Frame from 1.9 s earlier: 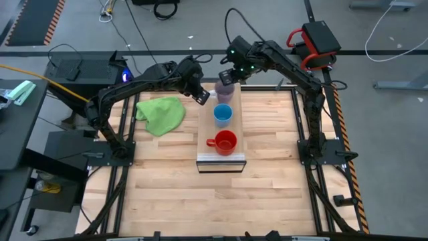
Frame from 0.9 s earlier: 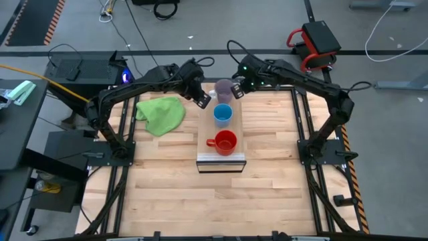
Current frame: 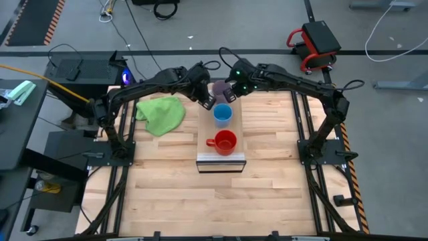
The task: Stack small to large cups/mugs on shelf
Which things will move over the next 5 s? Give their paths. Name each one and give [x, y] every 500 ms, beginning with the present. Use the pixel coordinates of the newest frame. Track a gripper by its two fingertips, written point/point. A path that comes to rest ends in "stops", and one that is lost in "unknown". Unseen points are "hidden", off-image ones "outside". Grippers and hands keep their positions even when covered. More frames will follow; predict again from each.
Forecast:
robot's left gripper: [206, 99]/[209, 100] [205, 98]/[208, 99] [197, 98]/[199, 100] [185, 109]/[187, 111] [184, 128]/[185, 129] [186, 130]/[187, 131] [187, 130]/[188, 131] [187, 129]/[187, 130] [177, 119]/[178, 119] [157, 108]/[158, 108] [152, 116]/[153, 117]
robot's right gripper: [232, 92]/[232, 92] [232, 92]/[232, 92] [245, 93]/[245, 93] [244, 123]/[244, 123] [240, 140]/[240, 140] [237, 140]/[237, 140] [233, 141]/[233, 141] [241, 130]/[241, 130] [260, 115]/[261, 115] [267, 127]/[267, 127] [285, 129]/[284, 129]

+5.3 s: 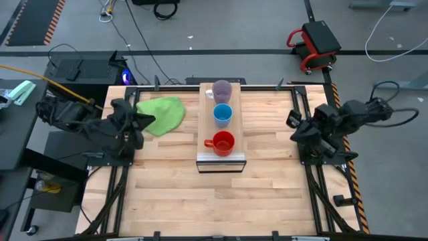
robot's left gripper: [155, 116]/[156, 118] [146, 117]/[147, 118] [131, 103]/[131, 104] [121, 101]/[121, 102] [138, 128]/[138, 129] [149, 140]/[149, 141] [154, 152]/[153, 153] [152, 167]/[151, 168] [157, 171]/[156, 172] stops
robot's right gripper: [290, 139]/[290, 139] [317, 123]/[316, 122] [336, 109]/[335, 108] [345, 103]/[344, 102] [323, 125]/[322, 124] [313, 131]/[312, 130] [299, 139]/[298, 139] [292, 144]/[291, 143] [287, 147]/[287, 146] stops

